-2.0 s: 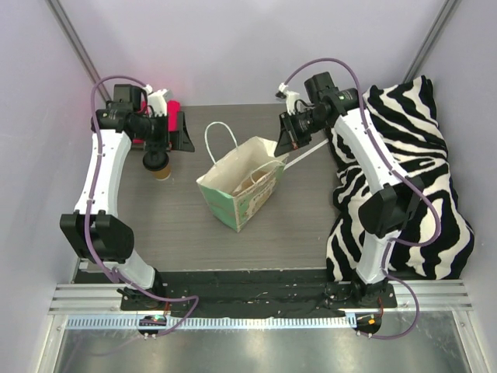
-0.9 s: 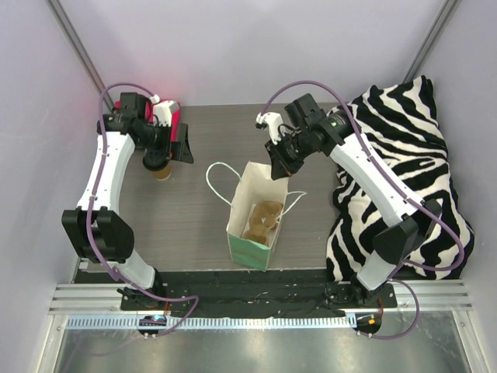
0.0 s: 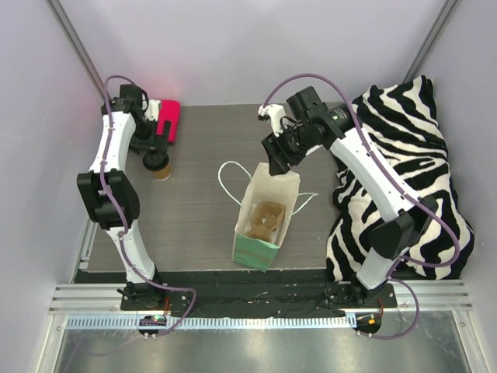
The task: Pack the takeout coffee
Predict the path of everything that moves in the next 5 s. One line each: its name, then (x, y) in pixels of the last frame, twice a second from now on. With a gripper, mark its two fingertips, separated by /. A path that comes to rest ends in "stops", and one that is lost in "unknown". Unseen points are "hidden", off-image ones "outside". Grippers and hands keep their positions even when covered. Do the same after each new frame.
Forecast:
green and cream paper bag: (267, 218) (268, 218) (268, 218) (267, 217) (266, 216) (266, 216) (266, 216) (266, 216) (266, 216) (263, 218) (256, 223)
brown coffee cup with black lid: (158, 165) (158, 165) (157, 165) (157, 165) (158, 164) (161, 156) (167, 139) (212, 115) (262, 156) (269, 191) (268, 204)
robot's left gripper: (140, 153)/(166, 155) (142, 155)/(166, 157) (143, 156)/(165, 158) (147, 154)/(166, 156) (148, 155)/(166, 158) (148, 155)/(167, 158) (152, 141)/(171, 144) (195, 97)/(215, 113) (247, 139)/(257, 164) (260, 169)/(267, 193) (263, 185)/(267, 208)
robot's right gripper: (271, 174)/(280, 164) (270, 171)/(280, 161) (270, 170)/(280, 160) (271, 168)/(281, 159) (272, 168)/(282, 158) (272, 168)/(284, 157) (273, 166)/(288, 152) (274, 164)/(290, 151) (278, 170)/(286, 163) (279, 173)/(279, 173) (277, 176)/(287, 172)

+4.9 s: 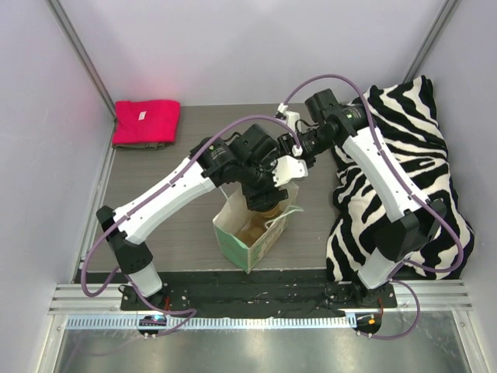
green and cream paper bag: (256, 223) (256, 222) (254, 223) (254, 221) (253, 219) (251, 218) (248, 218) (244, 216) (244, 215) (242, 201) (234, 207)
brown cardboard cup carrier: (259, 227) (259, 227) (258, 228) (255, 228) (253, 228) (252, 227) (249, 225) (247, 224) (246, 222) (245, 211) (239, 209)
robot's left gripper: (263, 183)/(268, 207) (265, 184)/(267, 208) (261, 188)/(263, 212) (254, 193)/(256, 217) (253, 194)/(253, 218) (252, 195)/(252, 219) (238, 197)/(240, 220) (238, 196)/(241, 220) (237, 199)/(239, 222) (230, 197)/(234, 220) (220, 197)/(226, 219)
robot's right gripper: (277, 180)/(282, 177) (272, 158)/(282, 145) (264, 164)/(266, 155) (272, 170)/(272, 170) (267, 168)/(273, 151) (258, 172)/(258, 170) (265, 176)/(266, 172) (253, 182)/(259, 168) (252, 178)/(252, 178) (259, 162)/(259, 162) (252, 179)/(252, 179)

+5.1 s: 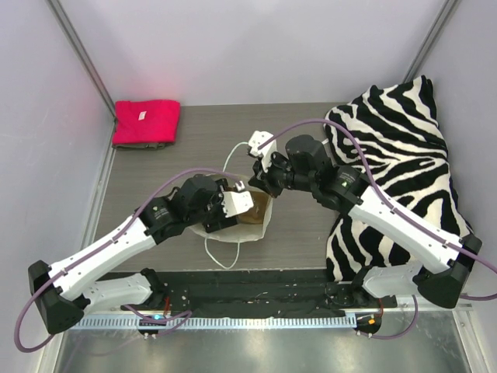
green and cream paper bag: (232, 208) (231, 206) (231, 206) (233, 207) (238, 202) (244, 188) (247, 180) (248, 179) (248, 180) (248, 183) (248, 185)
brown cardboard cup carrier: (238, 209) (237, 206) (238, 208) (239, 209) (241, 207) (245, 200) (247, 194) (248, 192) (248, 193) (248, 195) hidden
robot's left gripper: (219, 195)/(226, 217) (215, 190)/(222, 212) (215, 189)/(220, 211) (218, 190)/(223, 212) (221, 189)/(226, 211) (226, 183)/(230, 203) (231, 175)/(234, 195) (234, 176)/(237, 195) (234, 173)/(237, 192) (232, 176)/(238, 198) (237, 172)/(242, 196)
robot's right gripper: (251, 179)/(252, 179) (251, 178)/(251, 178) (251, 179)/(251, 179) (249, 182)/(249, 182) (253, 175)/(253, 175) (256, 163)/(257, 163) (261, 154)/(261, 154) (265, 152)/(265, 151) (267, 150)/(267, 150) (267, 152)/(267, 151) (266, 154)/(266, 154)

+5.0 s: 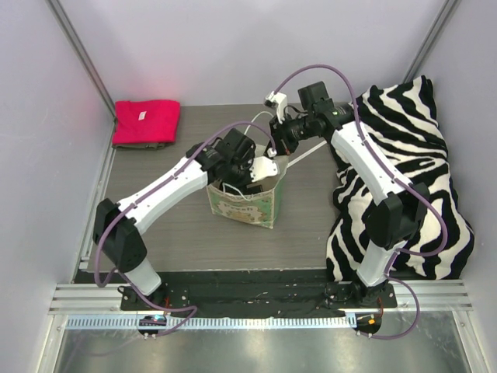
green and cream paper bag: (248, 185) (248, 190) (248, 184) (251, 194) (253, 214) (251, 215) (258, 215) (260, 214) stops
brown coffee cup with black lid: hidden hidden (239, 184) (239, 200) (237, 221) (241, 216) (250, 218) stops
brown cardboard cup carrier: hidden hidden (249, 195) (255, 205) (253, 221) (257, 219) (265, 223) stops
robot's left gripper: (237, 172)/(241, 196) (241, 163)/(247, 188) (234, 143)/(248, 167) (219, 123)/(244, 141) (198, 123)/(225, 130) (238, 142)/(255, 152) (275, 158)/(288, 170) (280, 166)/(291, 181) (285, 174)/(288, 178) (257, 175)/(257, 176) (271, 166)/(280, 175)
robot's right gripper: (266, 154)/(266, 154) (266, 155)/(266, 155) (268, 156)/(269, 156) (271, 168)/(271, 168) (269, 187)/(269, 187) (272, 190)/(272, 190) (279, 193)/(279, 192) stops

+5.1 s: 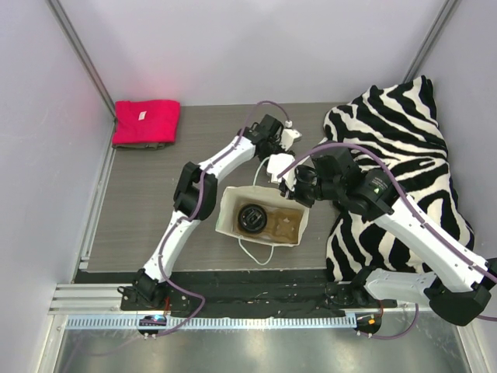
green and cream paper bag: (262, 217) (264, 216) (268, 218) (263, 217) (265, 214) (266, 212) (268, 211) (269, 210) (260, 207) (250, 204) (250, 199)
brown coffee cup with black lid: (252, 219) (253, 219) (253, 221) (253, 219) (254, 218) (255, 216) (254, 214) (252, 207) (245, 209) (237, 210) (237, 207)
brown cardboard cup carrier: (268, 223) (269, 222) (269, 222) (269, 223) (270, 223) (271, 222) (270, 218) (268, 206) (261, 209) (254, 212) (254, 210)
white wrapped straw: (305, 155) (305, 155) (305, 155) (295, 155) (238, 172) (191, 202) (191, 202) (191, 199) (187, 171) (184, 143) (204, 122)
robot's left gripper: (273, 165)/(282, 175) (284, 164)/(293, 175) (292, 170)/(295, 174) (277, 172)/(277, 172) (215, 198)/(215, 198) (173, 219)/(178, 224) (191, 186)/(199, 191) (200, 189)/(205, 192) (204, 192)/(204, 192) (193, 146)/(194, 146) (192, 89)/(192, 89)
robot's right gripper: (282, 192)/(282, 192) (282, 192)/(282, 192) (282, 192)/(282, 192) (284, 193)/(284, 193) (284, 191)/(284, 191) (284, 190)/(284, 190) (282, 187)/(282, 187) (282, 180)/(282, 180) (281, 180)/(281, 179) (271, 179)/(271, 179) (268, 170)/(268, 170)

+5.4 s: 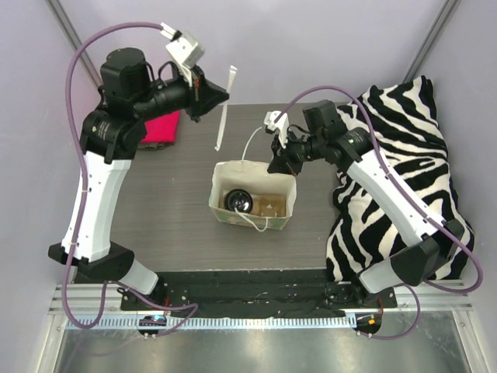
green and cream paper bag: (252, 195) (248, 192) (245, 194) (246, 195) (247, 195) (247, 194) (248, 190) (246, 171) (247, 154) (243, 153) (241, 153)
brown coffee cup with black lid: (238, 203) (234, 200) (234, 198) (236, 199) (237, 200) (237, 199) (238, 197) hidden (240, 155) (237, 156) (235, 156)
white wrapped straw: (225, 108) (249, 144) (253, 160) (246, 168) (243, 178) hidden hidden hidden (253, 148) (251, 149) (248, 149)
robot's left gripper: (229, 93)/(229, 94) (264, 133)/(264, 134) (264, 152)/(264, 152) (256, 166)/(257, 166) (250, 169)/(250, 172) (251, 152)/(254, 167) (237, 116)/(247, 131) (201, 114)/(217, 119) (193, 121)/(210, 125) (187, 123)/(207, 126) (181, 122)/(205, 124)
robot's right gripper: (269, 169)/(269, 169) (265, 165)/(265, 165) (264, 168)/(264, 167) (265, 168)/(265, 168) (266, 166)/(266, 166) (266, 165)/(266, 165) (266, 159)/(266, 159) (267, 140)/(267, 140) (272, 133)/(272, 133) (268, 133)/(277, 130) (266, 121)/(285, 113)

